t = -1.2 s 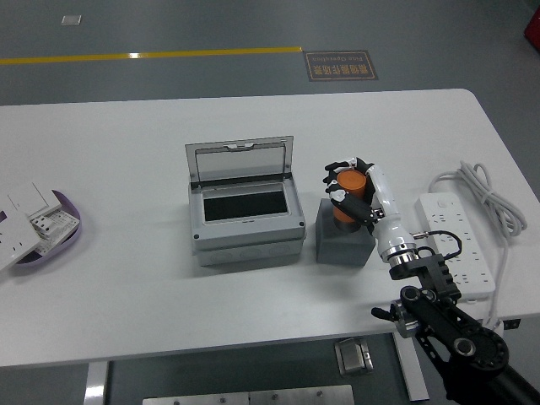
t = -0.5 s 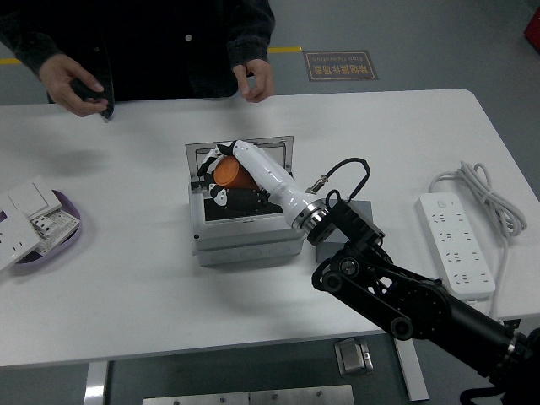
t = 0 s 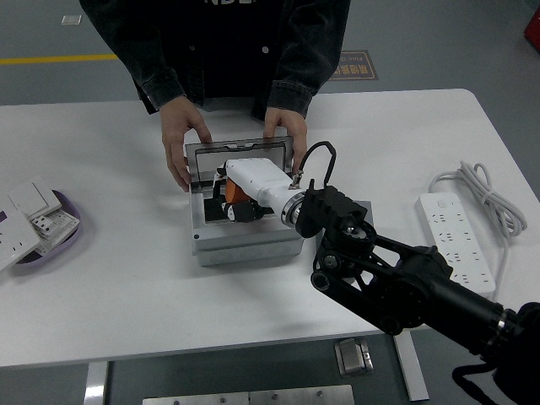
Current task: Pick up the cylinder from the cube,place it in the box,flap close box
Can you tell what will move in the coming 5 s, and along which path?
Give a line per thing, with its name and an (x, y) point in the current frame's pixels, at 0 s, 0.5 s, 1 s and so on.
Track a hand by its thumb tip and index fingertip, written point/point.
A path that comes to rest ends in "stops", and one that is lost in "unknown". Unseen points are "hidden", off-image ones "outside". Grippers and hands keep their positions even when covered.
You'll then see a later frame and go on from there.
orange cylinder: (245, 189) (249, 198) (245, 207) stops
gray box with transparent flap: (245, 203) (244, 204) (244, 204) (244, 208) (244, 209) (245, 212) (246, 217) stops
white and black robot hand: (224, 205)/(215, 197) (229, 214)/(217, 193) (221, 219)/(211, 187) (208, 176)/(204, 137) (228, 168)/(224, 132) (241, 190)/(238, 156) (257, 207)/(253, 174) (325, 169)/(323, 144) (414, 116)/(421, 100) (468, 99)/(474, 84) (477, 107)/(483, 92)
human hand on the left: (208, 143)/(188, 181) (205, 144)/(188, 184) (206, 143)/(188, 184) (208, 146)/(187, 185) (207, 148)/(187, 185) (208, 152)/(187, 189) (153, 124)/(138, 157) (66, 76)/(64, 100) outside outside outside
human hand on the right: (267, 139)/(296, 170) (266, 141)/(295, 174) (268, 141)/(296, 177) (270, 142)/(298, 179) (271, 142)/(299, 177) (271, 148)/(301, 175) (228, 136)/(249, 151) (163, 104)/(167, 114) outside outside outside

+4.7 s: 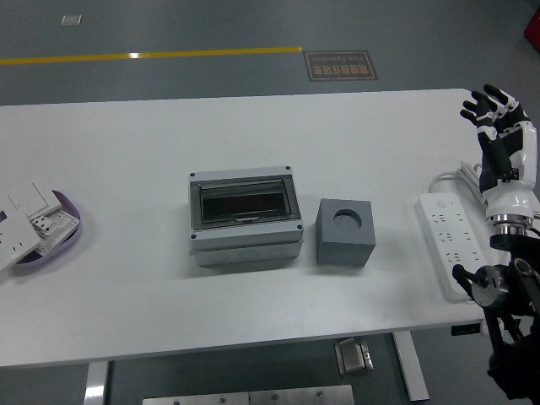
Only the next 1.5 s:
white and black robot hand: (482, 101)/(485, 87) (474, 111)/(481, 96) (476, 116)/(486, 99) (489, 116)/(502, 99)

